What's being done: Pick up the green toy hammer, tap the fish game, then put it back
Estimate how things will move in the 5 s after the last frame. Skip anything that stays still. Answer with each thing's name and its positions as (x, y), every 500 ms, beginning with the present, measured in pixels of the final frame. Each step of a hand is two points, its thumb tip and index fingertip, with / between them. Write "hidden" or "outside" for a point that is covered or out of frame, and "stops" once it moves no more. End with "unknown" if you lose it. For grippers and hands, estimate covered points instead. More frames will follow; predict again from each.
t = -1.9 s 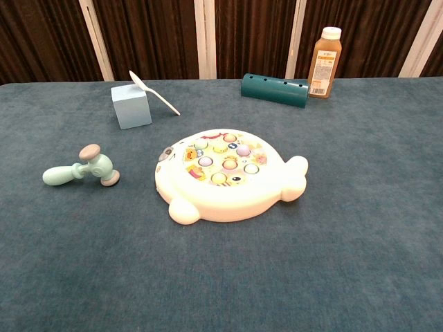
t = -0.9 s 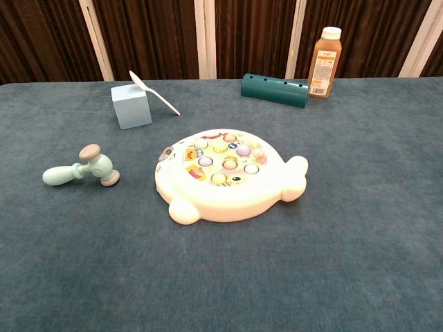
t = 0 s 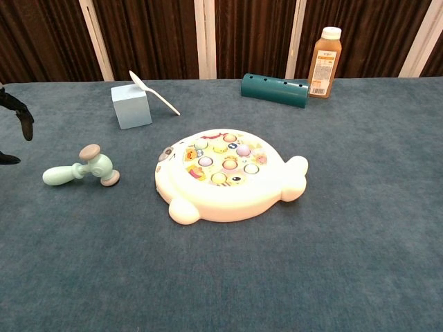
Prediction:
green toy hammer: (84, 168) (84, 168) (84, 168) (84, 168) (85, 166) (87, 163) (91, 158) (107, 139) (131, 109) (151, 102) (166, 114)
five-fingered robot hand: (19, 160)/(29, 140) (55, 165)/(62, 148) (74, 168)/(79, 154) (85, 172)/(89, 155) (87, 172)/(91, 156) (90, 170)/(92, 154) (97, 164)/(97, 150) (113, 146)/(112, 131) (136, 115)/(135, 100) (159, 108)/(157, 95) (174, 120)/(174, 108)

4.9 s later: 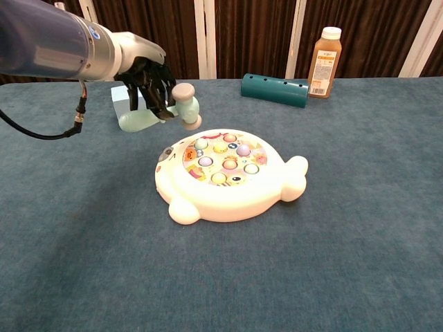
green toy hammer: (163, 111) (175, 129) (179, 123) (187, 118) (190, 123) (187, 134) (193, 127) (174, 117) (103, 127) (64, 161) (65, 176)
five-fingered robot hand: (172, 116)/(172, 104) (183, 133)/(182, 122) (187, 129)/(185, 118) (195, 124)/(194, 112) (198, 129)/(197, 117) (194, 141)/(195, 127) (200, 133)/(200, 118) (181, 123)/(182, 109) (109, 134)/(112, 119) (69, 169)/(76, 154) (71, 183)/(78, 169)

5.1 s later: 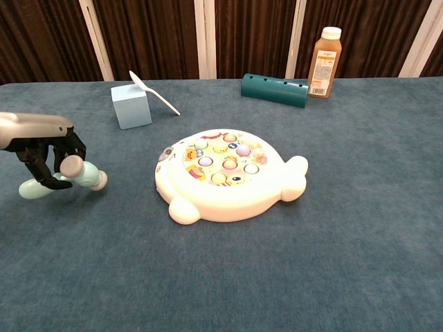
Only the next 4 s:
green toy hammer: (66, 178) (65, 185) (65, 187) (66, 182) (64, 180) stops
five-fingered robot hand: (71, 185)/(78, 171) (69, 193)/(78, 178) (67, 194)/(76, 179) (68, 189)/(79, 175) (64, 188)/(77, 172) (58, 189)/(73, 169) (60, 186)/(76, 164) (59, 183)/(76, 161) (46, 173)/(67, 147)

